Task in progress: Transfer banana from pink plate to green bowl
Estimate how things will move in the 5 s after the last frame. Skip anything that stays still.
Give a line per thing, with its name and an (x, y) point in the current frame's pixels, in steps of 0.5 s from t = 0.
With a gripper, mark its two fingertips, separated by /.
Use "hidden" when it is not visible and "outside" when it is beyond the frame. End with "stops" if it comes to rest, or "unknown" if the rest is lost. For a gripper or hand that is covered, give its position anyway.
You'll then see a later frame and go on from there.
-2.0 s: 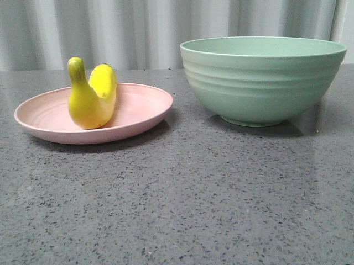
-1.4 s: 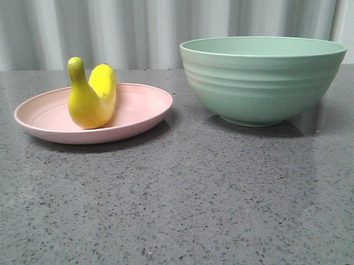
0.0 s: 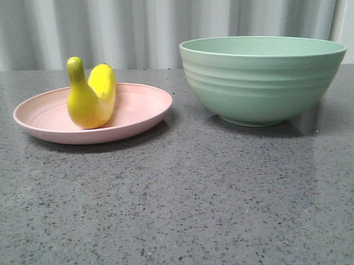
left gripper: outside outside outside outside outside outside outside outside outside (35, 57)/(77, 35) (55, 88)/(99, 67)

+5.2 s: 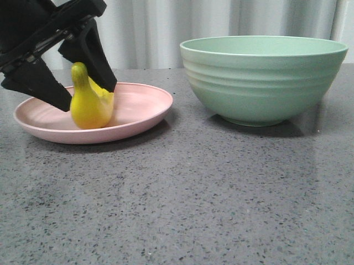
yellow banana: (93, 99) (92, 99) (90, 83) (91, 61) (103, 29) (100, 12) (96, 2) (109, 16) (117, 15) (126, 14) (126, 17)
left gripper: (67, 108)/(113, 89) (72, 122)/(114, 104) (68, 98)/(111, 89) (69, 65)/(109, 66) (91, 37)/(115, 34) (91, 15)/(109, 12) (88, 2)/(104, 0) (98, 24)/(113, 22) (107, 22)/(122, 19) (115, 19)/(131, 16) (113, 23)/(129, 20)

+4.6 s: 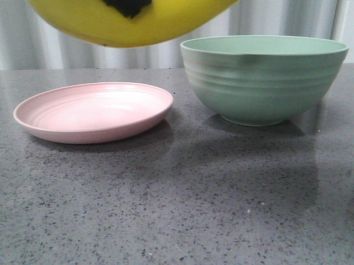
yellow banana: (127, 13) (126, 17) (130, 21) (144, 22) (207, 12) (269, 2) (279, 19) (269, 51) (263, 69) stops
left gripper: (117, 19)/(133, 15) (112, 24)/(128, 21) (112, 25)/(127, 23) (119, 21)/(135, 18) outside outside outside outside outside outside outside
right gripper: outside outside (239, 9)/(230, 7) (244, 12)/(239, 11) outside outside (323, 26)/(330, 21) (307, 30)/(328, 15) (298, 32)/(327, 12) outside outside

